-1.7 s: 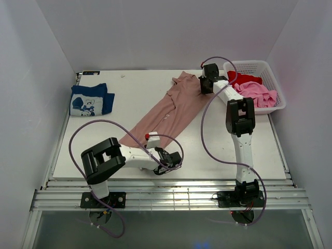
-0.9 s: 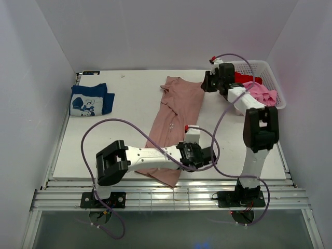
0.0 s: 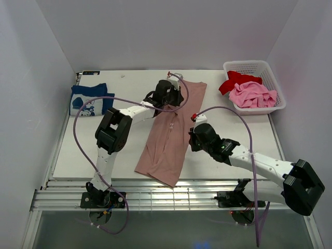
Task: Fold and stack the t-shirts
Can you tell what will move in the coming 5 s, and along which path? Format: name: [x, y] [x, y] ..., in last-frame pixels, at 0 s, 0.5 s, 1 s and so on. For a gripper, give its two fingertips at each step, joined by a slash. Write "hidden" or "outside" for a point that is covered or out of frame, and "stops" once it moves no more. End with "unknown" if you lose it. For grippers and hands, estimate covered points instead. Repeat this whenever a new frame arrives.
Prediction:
dusty pink t-shirt: [171, 131] [171, 131] [168, 127] [165, 123] stops
robot's left gripper: [183, 99]/[183, 99] [180, 102]/[180, 102] [175, 98]/[175, 98] [161, 93]/[161, 93] [160, 89]/[168, 89] [144, 111]/[156, 109] [136, 151]/[152, 147] [137, 161]/[152, 158] [140, 167]/[155, 164] [137, 169]/[152, 165] [134, 168]/[148, 164]
robot's right gripper: [190, 141]/[190, 141] [194, 147]/[194, 147] [194, 148]/[194, 148] [194, 151]/[194, 151] [188, 150]/[192, 149] [180, 161]/[185, 159] [176, 166]/[182, 164] [175, 167]/[182, 165] [177, 168]/[183, 166] [176, 168]/[182, 166] [175, 167]/[180, 166]

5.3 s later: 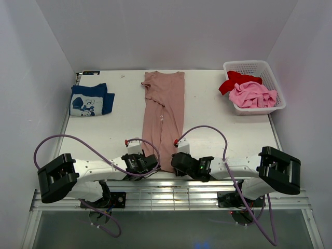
dusty pink t-shirt: [163, 121] [163, 121] [164, 117] [164, 108] [164, 102] [163, 97] [163, 95] [164, 95] [164, 95] [164, 96] [163, 102]
robot's left gripper: [137, 167]/[143, 165] [142, 165]/[143, 165] [143, 160]/[144, 159] [143, 135]/[144, 135] [146, 118]/[146, 117] [147, 99]/[148, 99] [148, 99]/[150, 99] [142, 75]/[147, 73] [161, 117]/[161, 117] [161, 122]/[161, 122] [162, 129]/[162, 129]
robot's right gripper: [174, 168]/[179, 166] [175, 167]/[175, 167] [178, 157]/[178, 157] [177, 137]/[177, 137] [176, 115]/[176, 115] [178, 104]/[178, 104] [177, 98]/[182, 97] [186, 83]/[189, 82] [173, 103]/[173, 103] [167, 104]/[167, 104] [166, 112]/[166, 112]

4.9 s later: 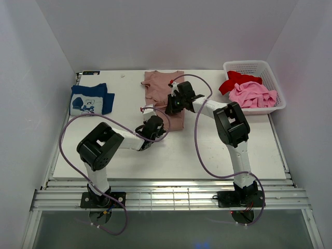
dusty pink t-shirt: [164, 101] [162, 107] [163, 118] [160, 125] [160, 125] [160, 125] [160, 125] [160, 125] [160, 126] [161, 129] [168, 132]
robot's left gripper: [162, 127]/[162, 127] [163, 136]/[163, 136] [169, 147]/[169, 147] [152, 155]/[152, 155] [138, 153]/[152, 151] [128, 148]/[142, 146] [134, 148]/[147, 147] [131, 152]/[144, 150] [139, 151]/[140, 151] [143, 160]/[143, 160] [144, 158]/[144, 158]
robot's right gripper: [166, 112]/[166, 112] [165, 111]/[165, 111] [165, 108]/[165, 108] [182, 110]/[187, 109] [172, 147]/[182, 143] [169, 155]/[179, 151] [170, 155]/[181, 151] [170, 156]/[181, 152] [173, 155]/[175, 154] [175, 161]/[175, 161] [179, 162]/[180, 162]

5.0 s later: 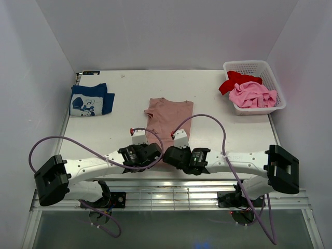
dusty pink t-shirt: [169, 132] [170, 124] [171, 118] [173, 117] [174, 116] [177, 115] [178, 115] [180, 115] stops
robot's left gripper: [144, 154]/[144, 154] [150, 130]/[150, 130] [152, 116]/[152, 116] [156, 110]/[156, 110] [161, 104]/[161, 104] [164, 103]/[164, 103] [166, 102]/[166, 102] [167, 102]/[167, 102] [170, 99]/[170, 99] [164, 88]/[176, 90] [162, 95]/[162, 95]
robot's right gripper: [180, 158]/[180, 158] [185, 137]/[186, 137] [183, 119]/[184, 119] [185, 115]/[185, 115] [185, 114]/[186, 114] [187, 114]/[187, 114] [190, 116]/[190, 116] [191, 118]/[191, 117] [193, 117]/[193, 117] [193, 110]/[202, 109] [184, 108]/[184, 108]

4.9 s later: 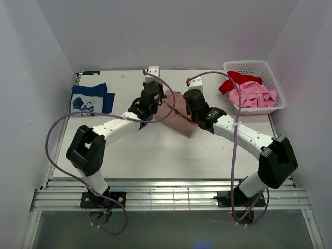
dusty pink t-shirt: [179, 113] [183, 113] [184, 113] [185, 113] [184, 113] [180, 113] [178, 112] [177, 111] [174, 107] stops
robot's left gripper: [161, 85]/[161, 85] [168, 112]/[168, 112] [175, 111]/[175, 111] [174, 114]/[174, 114] [171, 116]/[171, 116] [153, 91]/[163, 90] [154, 106]/[164, 104] [154, 106]/[163, 105] [158, 101]/[166, 100] [156, 101]/[165, 100] [152, 99]/[161, 99]
robot's right gripper: [192, 103]/[192, 103] [176, 119]/[176, 119] [177, 119]/[178, 118] [185, 111]/[185, 111] [195, 92]/[195, 92] [191, 113]/[201, 112] [189, 126]/[199, 125] [188, 124]/[198, 124] [186, 120]/[195, 119] stops

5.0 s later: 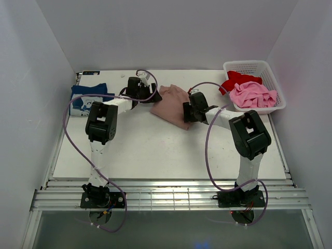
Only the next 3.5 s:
dusty pink t-shirt: [173, 107] [171, 104] [173, 105] [173, 106] [155, 104] [130, 101] [111, 97] [100, 95]
robot's left gripper: [152, 99]/[161, 99] [155, 100]/[164, 100] [169, 102]/[178, 104] [169, 104]/[170, 105] [147, 100]/[148, 100] [124, 96]/[125, 96] [104, 89]/[106, 90] [94, 87]/[95, 87]
robot's right gripper: [185, 119]/[194, 118] [183, 116]/[191, 115] [181, 115]/[190, 113] [182, 116]/[191, 114] [190, 122]/[203, 119] [192, 129]/[205, 125] [191, 131]/[204, 127] [191, 132]/[204, 129]

